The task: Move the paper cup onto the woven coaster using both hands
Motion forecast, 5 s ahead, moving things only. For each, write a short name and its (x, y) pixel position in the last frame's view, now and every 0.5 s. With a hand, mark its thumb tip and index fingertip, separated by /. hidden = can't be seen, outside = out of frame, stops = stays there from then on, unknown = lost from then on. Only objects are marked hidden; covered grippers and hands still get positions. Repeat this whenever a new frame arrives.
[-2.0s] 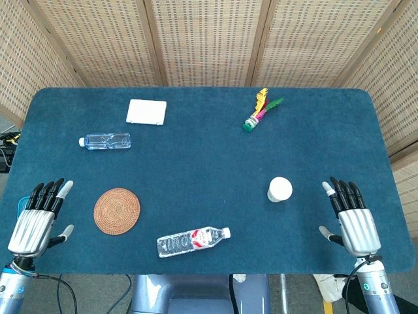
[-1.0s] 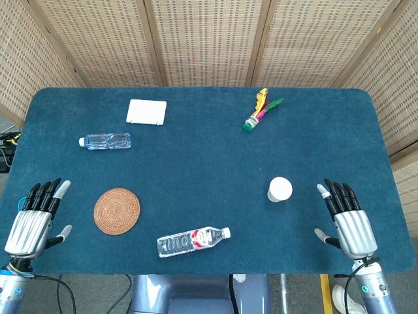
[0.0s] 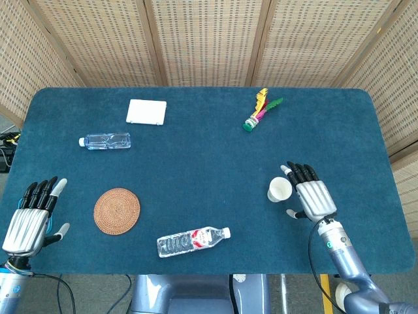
white paper cup: (280, 190) (280, 190) (280, 190) (278, 193) (270, 191) (235, 183) (192, 179) (179, 177) stops
left robot hand: (68, 224)/(65, 180) (69, 224)/(66, 180) (69, 225)/(67, 180) (69, 225)/(67, 180) (70, 225)/(68, 180) (69, 223)/(67, 179) (63, 220)/(58, 175) (61, 220)/(55, 175) (61, 220)/(55, 175) (61, 220)/(55, 175) (64, 221)/(59, 176)
right robot hand: (287, 211)/(282, 167) (281, 208)/(275, 169) (283, 206)/(276, 173) (281, 205)/(276, 177) (273, 202)/(266, 174) (241, 194)/(229, 166) (198, 189)/(184, 164) (186, 188)/(170, 162) (200, 188)/(183, 158) (233, 186)/(219, 146) (284, 203)/(281, 160)

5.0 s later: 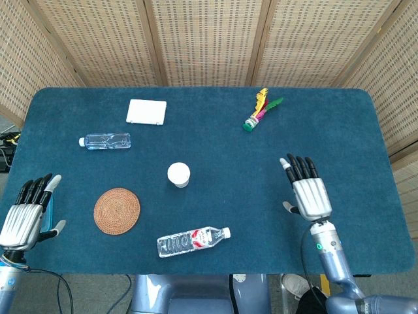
white paper cup: (179, 175) (179, 175) (179, 175) (179, 175) (179, 175) (179, 175) (179, 175) (179, 176) (173, 178) (149, 183) (122, 197)
left robot hand: (64, 221)/(59, 176) (75, 216)/(75, 172) (97, 195)/(106, 152) (123, 181)/(138, 142) (148, 184)/(167, 149) (159, 181)/(179, 147) (166, 186)/(187, 155) (168, 187)/(185, 160) (163, 189)/(178, 164) (136, 195)/(152, 168) (109, 210)/(126, 183)
right robot hand: (284, 203)/(281, 160) (311, 215)/(316, 171) (321, 215)/(329, 171) (323, 215)/(331, 171) (327, 213)/(335, 169) (331, 212)/(343, 168) (332, 211)/(344, 167) (332, 212)/(345, 168) (329, 213)/(341, 169) (324, 215)/(333, 171) (321, 216)/(330, 172)

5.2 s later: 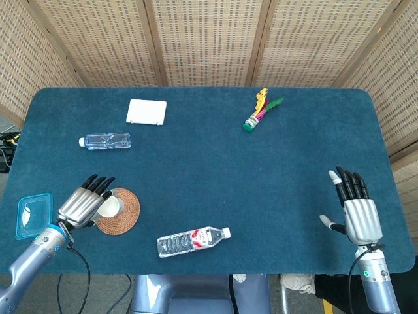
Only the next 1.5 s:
left robot hand: (97, 219)/(116, 192) (96, 219)/(115, 188) (94, 221)/(111, 179) (85, 215)/(85, 166)

